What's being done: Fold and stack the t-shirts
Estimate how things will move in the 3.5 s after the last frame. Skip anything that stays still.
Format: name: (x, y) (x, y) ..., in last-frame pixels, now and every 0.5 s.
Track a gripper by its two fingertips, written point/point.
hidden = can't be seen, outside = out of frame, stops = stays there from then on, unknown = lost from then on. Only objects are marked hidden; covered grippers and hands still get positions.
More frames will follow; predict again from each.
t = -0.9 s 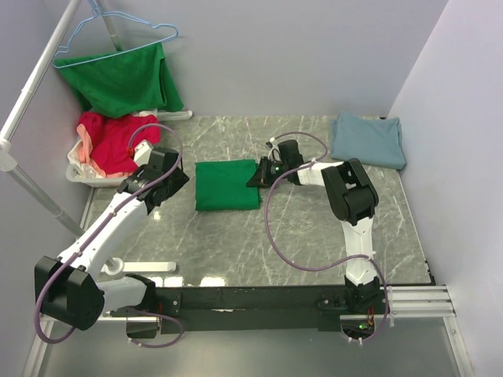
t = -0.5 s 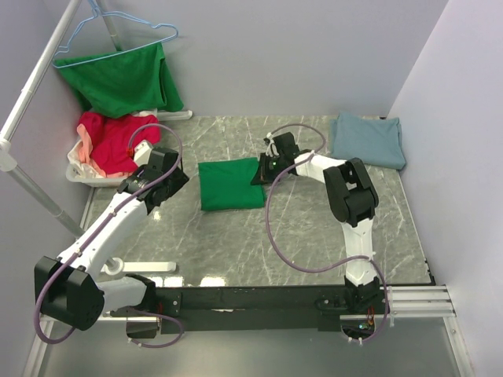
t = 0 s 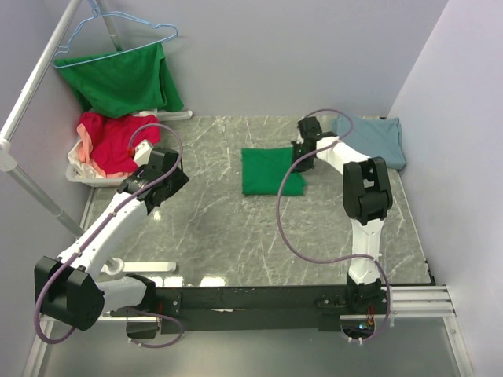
folded green t-shirt: (273, 171) (300, 152) (332, 140) (351, 133) (362, 134) (371, 137) stops
robot's left gripper: (172, 186)/(183, 177) (174, 188)/(185, 180) (176, 187)/(187, 179) (179, 189)/(190, 181) (180, 188)/(191, 180) (181, 187)/(193, 179) (187, 184)/(206, 173) (194, 187)/(219, 177)
robot's right gripper: (293, 172)/(293, 172) (320, 144)/(320, 144) (355, 119)/(355, 119) (372, 128)/(372, 128) (391, 133)/(391, 133) (388, 131)/(402, 139) (341, 122)/(360, 129) (289, 161)/(310, 163)

